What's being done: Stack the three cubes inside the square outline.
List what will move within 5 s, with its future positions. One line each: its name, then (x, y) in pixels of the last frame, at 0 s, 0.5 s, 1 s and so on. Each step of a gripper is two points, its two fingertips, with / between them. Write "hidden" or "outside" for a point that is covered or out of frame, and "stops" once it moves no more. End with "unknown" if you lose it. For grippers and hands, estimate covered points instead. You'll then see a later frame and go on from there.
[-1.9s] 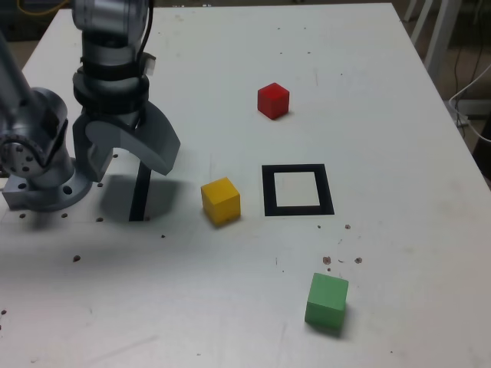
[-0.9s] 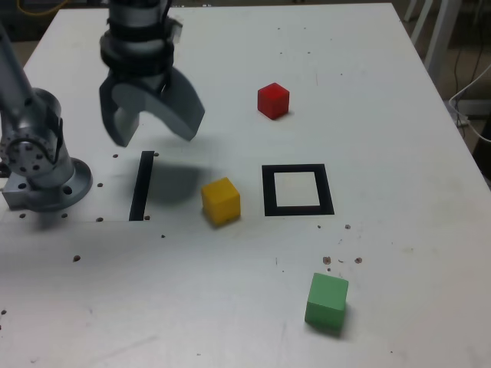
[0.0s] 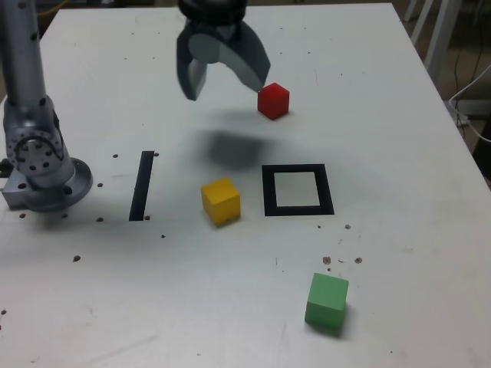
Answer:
red cube: (273, 101) (273, 101) (273, 101) (273, 101) (273, 101) (272, 102) (271, 104) (269, 106) (268, 109) (271, 136) (278, 162)
gripper: (262, 108)/(201, 93) (289, 94)/(232, 77) (294, 94)/(242, 74) (294, 108)/(246, 86) (296, 121)/(254, 101) (271, 117)/(256, 110) (271, 116)/(257, 109) (269, 119)/(255, 113) (272, 130)/(255, 125) (270, 162)/(250, 158) (288, 185)/(268, 181)

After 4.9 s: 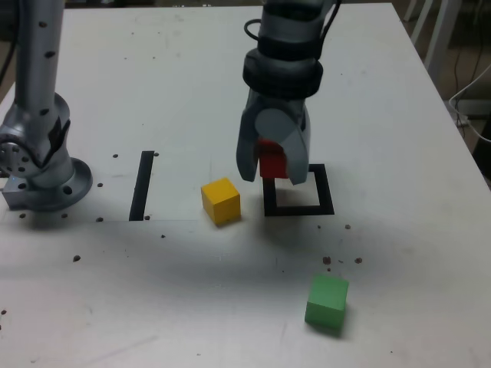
red cube: (274, 158) (289, 174) (293, 181) stops
yellow cube: (221, 201) (221, 201) (221, 201) (221, 201) (221, 201) (221, 201) (221, 201) (221, 201) (218, 201) (215, 195) (223, 179)
gripper: (283, 181)/(263, 177) (299, 198)/(279, 194) (306, 204)/(281, 199) (335, 209)/(278, 196) (324, 177)/(256, 166) (277, 167)/(209, 158) (255, 182)/(185, 172) (250, 207)/(184, 196) (228, 221)/(185, 211) (208, 216)/(189, 212) (209, 214)/(190, 209)

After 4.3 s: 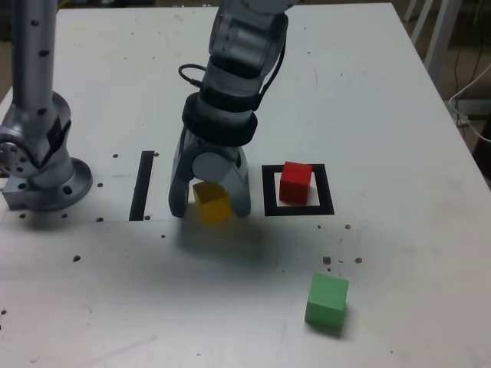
yellow cube: (213, 201) (220, 185) (227, 170) (235, 154) (269, 143) (285, 145) (291, 156) (293, 161) (295, 163) (295, 163) hidden
gripper: (209, 217)/(188, 212) (209, 215)/(189, 211) (210, 206)/(191, 202) (244, 166)/(224, 163) (281, 155)/(261, 149) (296, 161)/(276, 153) (300, 172)/(281, 164) (308, 180)/(282, 168) (339, 193)/(275, 164) (341, 167)/(272, 142) (346, 185)/(269, 159)

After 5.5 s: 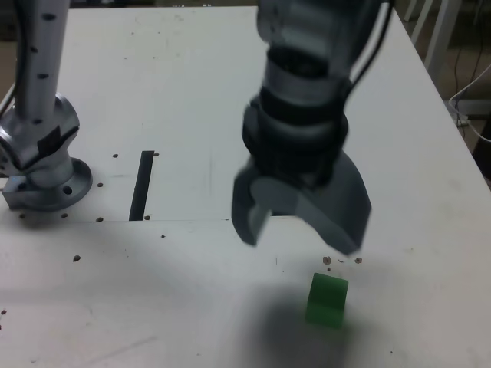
green cube: (327, 301) (327, 301) (326, 300) (323, 297) (319, 294) (313, 274) (297, 186) (285, 116) (291, 119) (298, 131) (298, 137)
gripper: (348, 262)/(263, 229) (365, 320)/(279, 281) (357, 334)/(283, 296) (317, 339)/(293, 325) (315, 338)/(294, 326) (313, 310)/(292, 298) (302, 205)/(280, 196) (287, 150)/(266, 143) (293, 155)/(273, 148) (300, 167)/(280, 159) (300, 170)/(280, 162)

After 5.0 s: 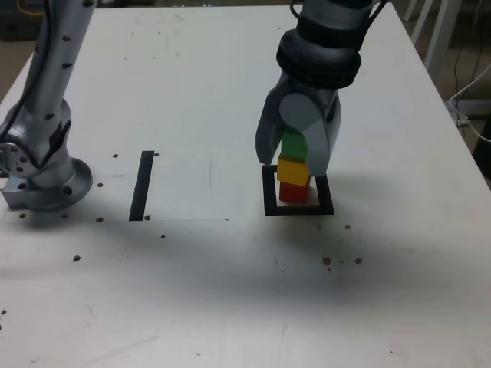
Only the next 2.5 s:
gripper: (300, 170)/(280, 162) (341, 187)/(272, 158) (342, 154)/(270, 130) (288, 125)/(217, 106) (224, 131)/(155, 117) (190, 167)/(121, 156)

